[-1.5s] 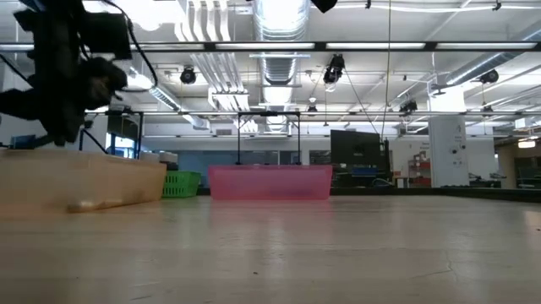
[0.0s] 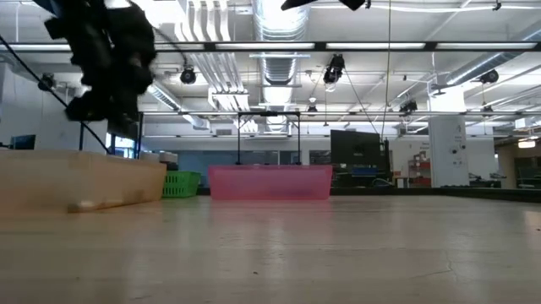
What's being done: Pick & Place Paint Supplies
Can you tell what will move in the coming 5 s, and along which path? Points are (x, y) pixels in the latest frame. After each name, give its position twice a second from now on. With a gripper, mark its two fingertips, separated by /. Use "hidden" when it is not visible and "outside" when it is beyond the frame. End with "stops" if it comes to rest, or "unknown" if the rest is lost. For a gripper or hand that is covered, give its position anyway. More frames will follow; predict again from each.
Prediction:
robot's left gripper: (125, 135)/(134, 126) outside outside (127, 38)/(126, 37) (131, 76)/(130, 75) (133, 104)/(133, 104) (133, 112)/(133, 112) stops
robot's right gripper: outside/(278, 7) (314, 0)/(336, 31) (329, 7)/(355, 42) (331, 4)/(361, 41) (332, 7)/(364, 43) outside/(337, 34) outside outside (431, 37)/(410, 55) (434, 63)/(416, 79) (433, 70)/(415, 83)

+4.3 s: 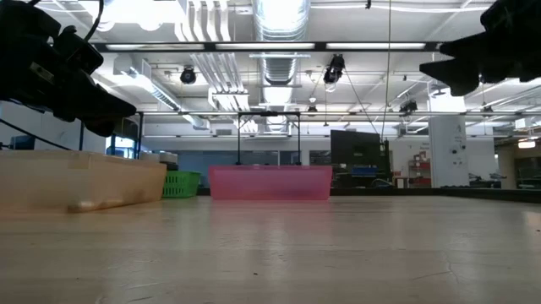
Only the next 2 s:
robot's right gripper: (438, 50)/(419, 67) (433, 68)/(415, 83) stops

